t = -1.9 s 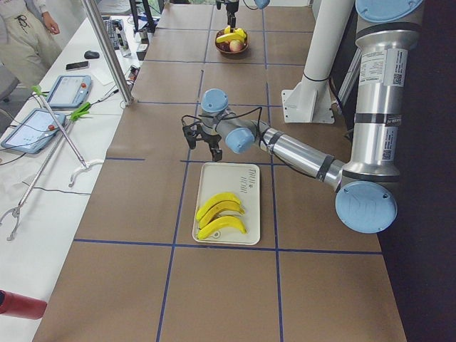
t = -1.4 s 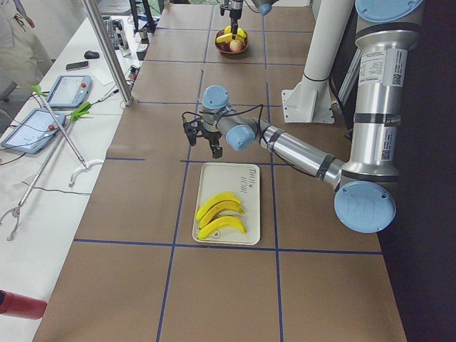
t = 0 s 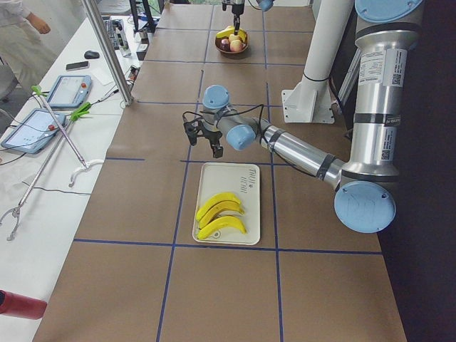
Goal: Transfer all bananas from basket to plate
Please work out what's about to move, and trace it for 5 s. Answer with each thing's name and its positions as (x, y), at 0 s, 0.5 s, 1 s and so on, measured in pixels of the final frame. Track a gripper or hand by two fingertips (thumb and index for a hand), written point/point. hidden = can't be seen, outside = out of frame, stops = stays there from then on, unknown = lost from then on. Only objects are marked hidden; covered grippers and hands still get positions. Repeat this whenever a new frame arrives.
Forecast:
yellow banana: (230, 33) (222, 32) hidden hidden hidden hidden (230, 73) (230, 74) (231, 76) (230, 80) (227, 120)
human hand on the right: (43, 31)/(48, 32) (79, 18)/(84, 21) outside outside outside outside outside outside outside outside outside
robot's left gripper: (215, 156)/(208, 138) (216, 149)/(210, 131) (214, 121)/(208, 104) (218, 98)/(213, 81) (219, 83)/(212, 66) (220, 78)/(212, 61) (222, 81)/(214, 65) (220, 76)/(217, 69) (220, 77)/(217, 71) (218, 85)/(216, 80) (215, 117)/(212, 112)
robot's right gripper: (236, 35)/(235, 33) (229, 33)/(228, 31) (221, 45)/(219, 44) (221, 60)/(218, 59) (228, 70)/(225, 69) (235, 74)/(233, 74) (237, 75)/(235, 75) (237, 74)/(235, 75) (237, 73)/(233, 73) (232, 65)/(227, 65) (220, 59)/(219, 56)

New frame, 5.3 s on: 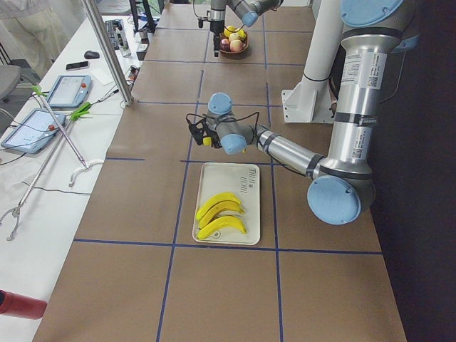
yellow banana: (224, 143) (222, 166) (220, 185) (221, 192) (221, 192) hidden hidden hidden hidden hidden hidden
human hand on the right: outside outside outside outside outside outside (43, 19)/(48, 17) (41, 22)/(46, 22) (38, 27)/(42, 30) (44, 38)/(49, 40) (49, 46)/(54, 48)
robot's left gripper: (213, 143)/(210, 137) (212, 178)/(208, 172) (210, 189)/(206, 181) (206, 192)/(199, 173) (204, 215)/(208, 193) (209, 237)/(216, 213) (209, 247)/(214, 221) (208, 250)/(213, 224) (208, 250)/(213, 224) (210, 247)/(215, 221) (210, 246)/(216, 221)
robot's right gripper: (217, 57)/(216, 51) (215, 53)/(213, 47) (215, 53)/(213, 47) (214, 52)/(213, 46) (213, 44)/(211, 37) (211, 30)/(207, 23) (217, 14)/(212, 8) (227, 3)/outside (228, 0)/outside stops

